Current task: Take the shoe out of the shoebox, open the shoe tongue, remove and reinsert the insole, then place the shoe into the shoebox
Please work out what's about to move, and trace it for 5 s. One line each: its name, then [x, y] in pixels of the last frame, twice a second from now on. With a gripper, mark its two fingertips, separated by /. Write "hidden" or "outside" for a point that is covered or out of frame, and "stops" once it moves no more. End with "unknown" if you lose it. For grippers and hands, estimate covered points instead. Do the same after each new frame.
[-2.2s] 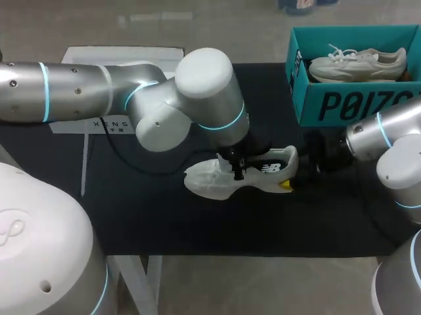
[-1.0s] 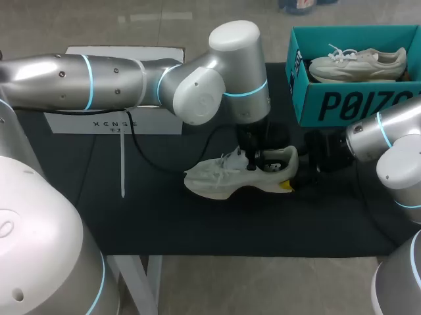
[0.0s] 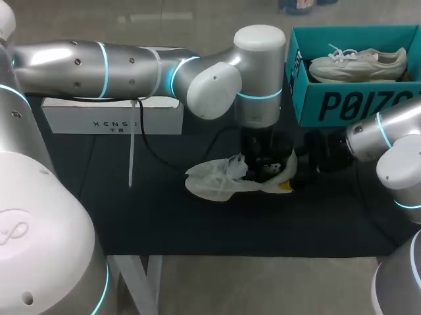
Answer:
robot's left gripper: [255, 183]/[254, 190] [256, 181]/[255, 190] [253, 179]/[253, 188] [253, 179]/[253, 189] [254, 184]/[254, 184] [250, 182]/[250, 182] [247, 171]/[247, 171] [253, 170]/[253, 170] [263, 177]/[263, 177] [260, 183]/[260, 184] [257, 179]/[257, 188]

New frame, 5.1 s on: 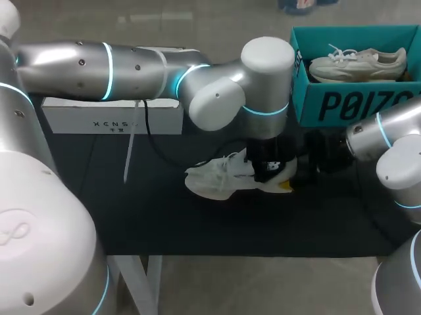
robot's left gripper: [256, 177]/[257, 187] [256, 174]/[257, 185] [254, 179]/[254, 180] [247, 179]/[247, 179] [243, 170]/[243, 170] [247, 161]/[247, 161] [253, 162]/[253, 162] [259, 161]/[259, 161] stops

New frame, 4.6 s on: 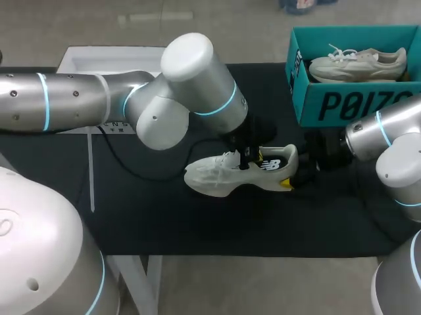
robot's left gripper: [258, 161]/[258, 161] [258, 161]/[258, 161] [260, 160]/[260, 160] [266, 157]/[266, 157] [269, 167]/[269, 167] [261, 170]/[261, 170] [256, 176]/[256, 176] [255, 171]/[254, 181] [252, 170]/[252, 179] [252, 171]/[252, 178] [252, 166]/[252, 175]

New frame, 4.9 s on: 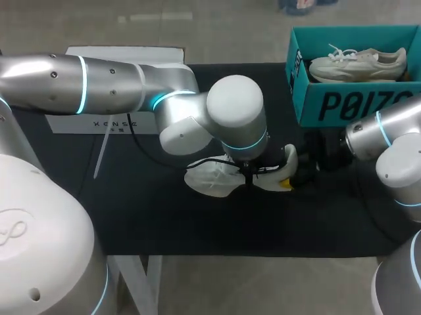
blue and black insole: [243, 169] [243, 168] [243, 167] [243, 166] [242, 161] [241, 156] [246, 147] [250, 141] [256, 126] [257, 112] [255, 105]
robot's left gripper: [253, 166]/[253, 176] [252, 170]/[252, 172] [251, 169]/[252, 170] [249, 162]/[249, 163] [248, 154]/[249, 155] [245, 144]/[246, 145] [253, 134]/[253, 135] [256, 128]/[256, 128] [261, 111]/[261, 112] [252, 97]/[252, 97] [244, 89]/[243, 90]

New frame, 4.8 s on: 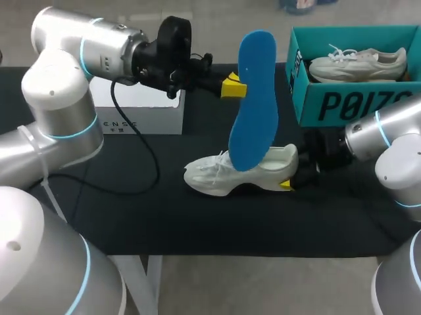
blue and black insole: [255, 104] [256, 108] [256, 111] [253, 109] [258, 111] [256, 120] [243, 139] [237, 156] [238, 162] stops
robot's left gripper: [246, 91]/[246, 91] [243, 91]/[242, 92] [242, 98]/[241, 99] [236, 90]/[235, 91] [243, 79]/[243, 79] [245, 96]/[244, 96] [227, 120]/[226, 120] [222, 130]/[221, 130] [223, 140]/[222, 140] stops
robot's right gripper: [282, 186]/[282, 162] [284, 183]/[284, 157] [283, 185]/[284, 158] [284, 185]/[284, 158] [282, 176]/[283, 150] [282, 174]/[283, 147] [281, 173]/[281, 145] [280, 170]/[280, 142] [277, 169]/[277, 140] [273, 167]/[273, 139] [273, 169]/[274, 142]

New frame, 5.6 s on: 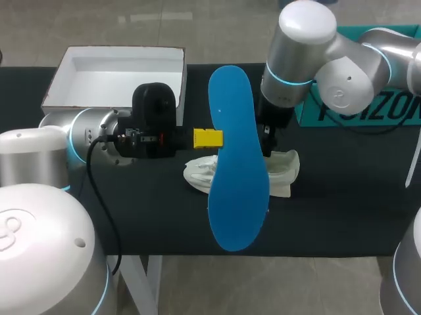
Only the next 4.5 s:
white sneaker: [241, 173] [241, 173] [241, 161] [241, 150] [239, 142] [244, 142] [248, 145] stops
robot's right gripper: [263, 157]/[267, 131] [252, 161]/[254, 143] [253, 154]/[253, 153] [254, 144]/[255, 144] [250, 136]/[251, 136] [254, 133]/[255, 133] [261, 140]/[263, 140] [244, 129]/[264, 130] [254, 121]/[281, 131] [275, 99]/[294, 119]

